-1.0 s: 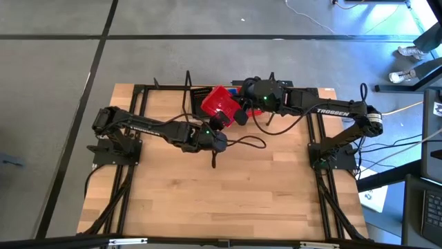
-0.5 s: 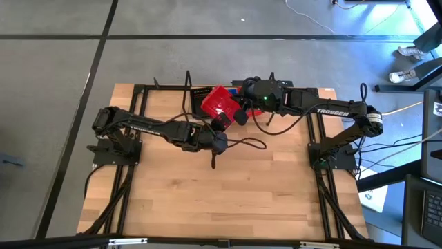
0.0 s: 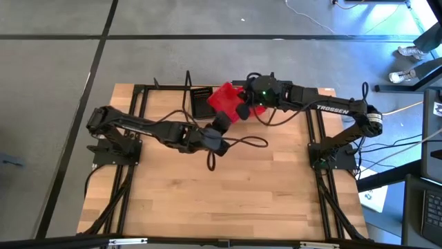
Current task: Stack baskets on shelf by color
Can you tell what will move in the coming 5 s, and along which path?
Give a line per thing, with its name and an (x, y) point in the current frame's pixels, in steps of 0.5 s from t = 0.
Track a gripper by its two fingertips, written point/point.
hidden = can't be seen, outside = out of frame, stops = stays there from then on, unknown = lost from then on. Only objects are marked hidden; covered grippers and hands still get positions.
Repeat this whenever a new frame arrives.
red plastic basket: (227, 102) (247, 92) (253, 89) (249, 95) (248, 99) stops
robot's left gripper: (231, 122)/(228, 125) (225, 115)/(223, 119) (222, 112)/(221, 117) (222, 112)/(221, 117) (222, 112)/(221, 117) (220, 109)/(220, 114) (209, 107)/(209, 113) (177, 108)/(179, 114) (165, 120)/(166, 125) (165, 134)/(164, 139) (160, 142)/(158, 147)
robot's right gripper: (237, 94)/(237, 94) (257, 87)/(257, 87) (263, 85)/(263, 85) (259, 91)/(259, 91) (257, 91)/(259, 91) (257, 91)/(259, 90) (263, 87)/(265, 86) (289, 114)/(288, 111) (320, 122)/(320, 122) (334, 139)/(334, 139) (330, 144)/(330, 144)

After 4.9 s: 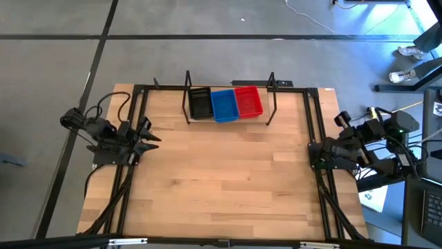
robot's left gripper: (161, 140)/(159, 146) (160, 145)/(158, 151) (162, 142)/(161, 147) (170, 142)/(170, 147) (172, 145)/(172, 150) stops
robot's right gripper: (331, 143)/(331, 143) (326, 144)/(326, 144) (303, 143)/(303, 143) (290, 144)/(290, 144) (283, 143)/(283, 143) (279, 137)/(279, 137) (279, 137)/(279, 137) (279, 137)/(279, 137) (279, 137)/(279, 137) (279, 138)/(279, 138) (279, 142)/(279, 142)

